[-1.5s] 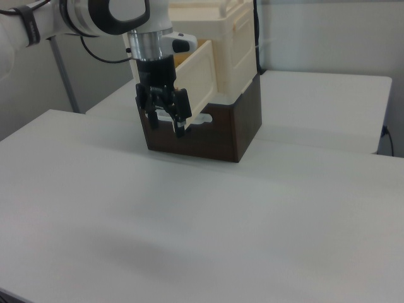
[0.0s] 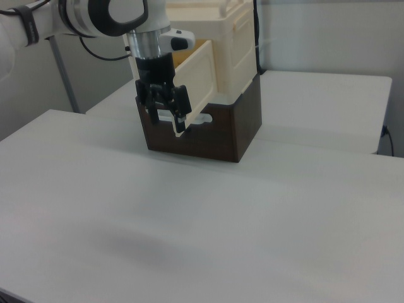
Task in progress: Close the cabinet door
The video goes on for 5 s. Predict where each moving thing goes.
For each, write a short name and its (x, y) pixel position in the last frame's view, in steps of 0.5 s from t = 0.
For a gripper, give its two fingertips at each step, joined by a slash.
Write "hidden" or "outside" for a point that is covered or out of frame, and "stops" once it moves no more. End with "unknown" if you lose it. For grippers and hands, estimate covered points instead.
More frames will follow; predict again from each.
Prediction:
cream cabinet door: (193, 86) (193, 86) (193, 86) (193, 86) (193, 86) (193, 86) (185, 81) (174, 74) (172, 70) (174, 68) (176, 65)
gripper: (181, 131)/(157, 124) (181, 131)/(157, 124) (183, 136)/(159, 129) (182, 138)/(162, 132) (177, 140)/(170, 139) (194, 126)/(194, 126) (192, 109)/(190, 109) (169, 100)/(167, 100) (149, 90)/(147, 91) (155, 78)/(154, 78) (158, 67)/(156, 67)

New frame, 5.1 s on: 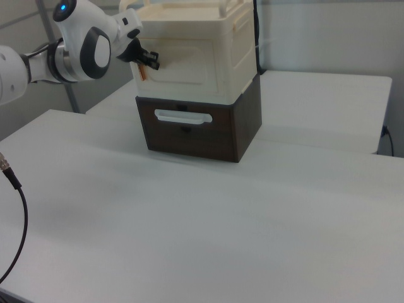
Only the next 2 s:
gripper: (158, 67)/(157, 67) (160, 64)/(159, 64) (162, 88)/(160, 88) (142, 119)/(140, 119) (144, 131)/(132, 126)

